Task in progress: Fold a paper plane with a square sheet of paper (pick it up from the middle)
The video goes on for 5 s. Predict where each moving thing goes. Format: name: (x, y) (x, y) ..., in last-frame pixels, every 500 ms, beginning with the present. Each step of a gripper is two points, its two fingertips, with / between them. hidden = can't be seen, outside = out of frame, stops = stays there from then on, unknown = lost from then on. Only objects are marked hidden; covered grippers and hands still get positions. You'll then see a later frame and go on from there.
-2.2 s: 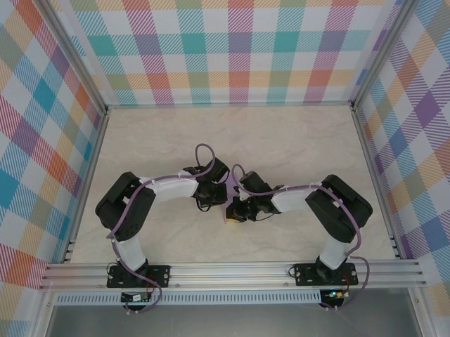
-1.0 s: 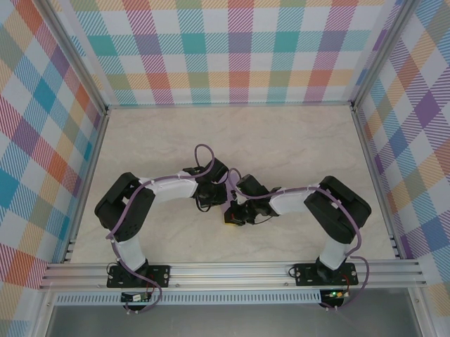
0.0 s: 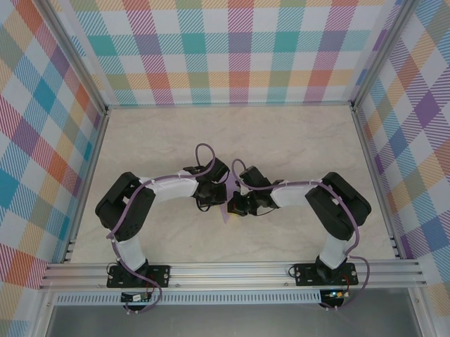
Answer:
robot's left gripper: (219, 202)/(219, 202) (219, 201)/(219, 201) (224, 207)/(224, 207) (229, 218)/(229, 218) (228, 219)/(228, 219) (227, 220)/(227, 220) (227, 220)/(227, 220) (228, 202)/(228, 202) (222, 206)/(222, 206) stops
robot's right gripper: (228, 211)/(228, 211) (230, 206)/(230, 206) (230, 206)/(230, 206) (228, 206)/(228, 206) (229, 210)/(229, 210) (230, 208)/(230, 208) (248, 185)/(248, 185) (244, 186)/(251, 190) (238, 193)/(244, 197) stops

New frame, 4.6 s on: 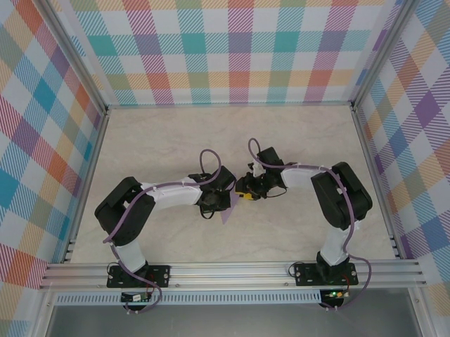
purple folded paper: (227, 194) (227, 194) (227, 194) (226, 194) (231, 181) (231, 181) (229, 185) (228, 188) stops
robot's left gripper: (222, 206)/(222, 206) (222, 206)/(222, 206) (222, 206)/(222, 206) (214, 203)/(221, 202) (192, 197)/(215, 194) (189, 195)/(213, 195) (197, 190)/(218, 195) (209, 192)/(222, 200) (213, 195)/(220, 200) (216, 196)/(217, 198) (219, 199)/(220, 199)
robot's right gripper: (234, 192)/(240, 195) (235, 194)/(242, 197) (234, 195)/(237, 197) (233, 197)/(234, 197) (239, 184)/(239, 184) (235, 185)/(235, 185) (234, 181)/(234, 181) (229, 184)/(229, 184) (228, 187)/(228, 187) (225, 184)/(230, 188) (224, 171)/(238, 180)

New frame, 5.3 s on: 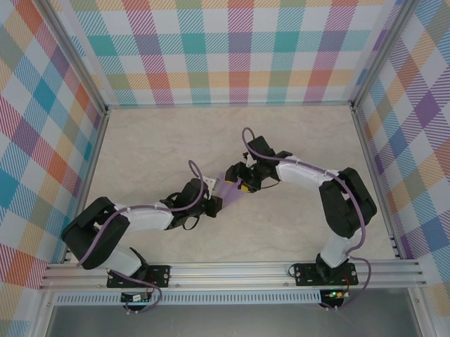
robot's left gripper: (220, 201)/(221, 201) (219, 204)/(220, 204) (219, 206)/(222, 207) (217, 206)/(223, 206) (209, 196)/(218, 195) (221, 201)/(222, 201) stops
robot's right gripper: (226, 181)/(238, 187) (226, 186)/(233, 190) (225, 189)/(233, 193) (224, 190)/(232, 195) (221, 189)/(232, 195) (221, 188)/(233, 195) (221, 189)/(233, 195) (222, 189)/(233, 195) (224, 191)/(234, 195) stops

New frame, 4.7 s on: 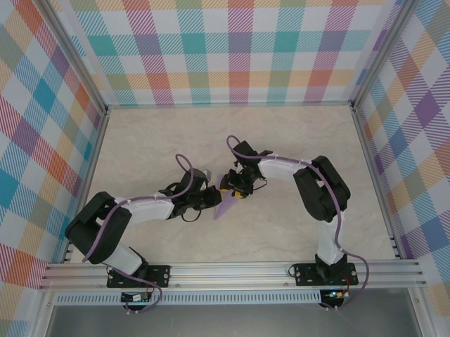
robot's right gripper: (224, 191)/(234, 195) (225, 191)/(234, 195) (227, 192)/(234, 195) (228, 193)/(235, 195) (228, 193)/(235, 196) (227, 193)/(235, 196) (226, 193)/(235, 197) (226, 194)/(235, 197) (226, 194)/(235, 197) (227, 190)/(237, 193) (223, 182)/(223, 182)

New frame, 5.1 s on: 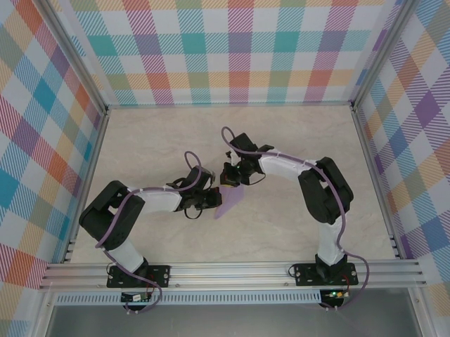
robot's right gripper: (222, 184)/(222, 184) (224, 192)/(224, 192) (224, 192)/(225, 192) (224, 193)/(224, 193) (224, 193)/(224, 193) (225, 193)/(225, 193) (225, 196)/(225, 196) (236, 181)/(236, 181) (225, 185)/(225, 185) (232, 182)/(232, 182) (241, 168)/(241, 168)

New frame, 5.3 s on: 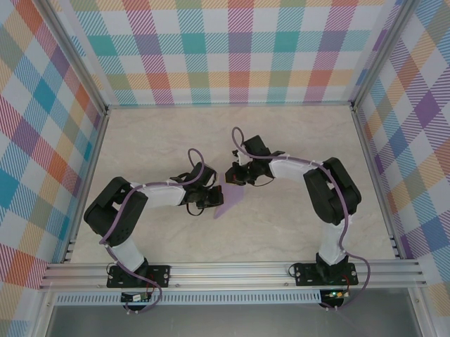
robot's left gripper: (221, 202)/(221, 202) (221, 202)/(221, 202) (221, 202)/(221, 202) (221, 202)/(221, 202) (221, 202)/(221, 202) (225, 199)/(227, 198) (221, 210)/(222, 209) (220, 211)/(221, 211) (219, 211)/(221, 210) (217, 217)/(219, 216) (217, 217)/(218, 217)
robot's right gripper: (226, 181)/(226, 181) (228, 184)/(228, 184) (240, 171)/(240, 171) (223, 190)/(223, 190) (225, 193)/(225, 193) stops

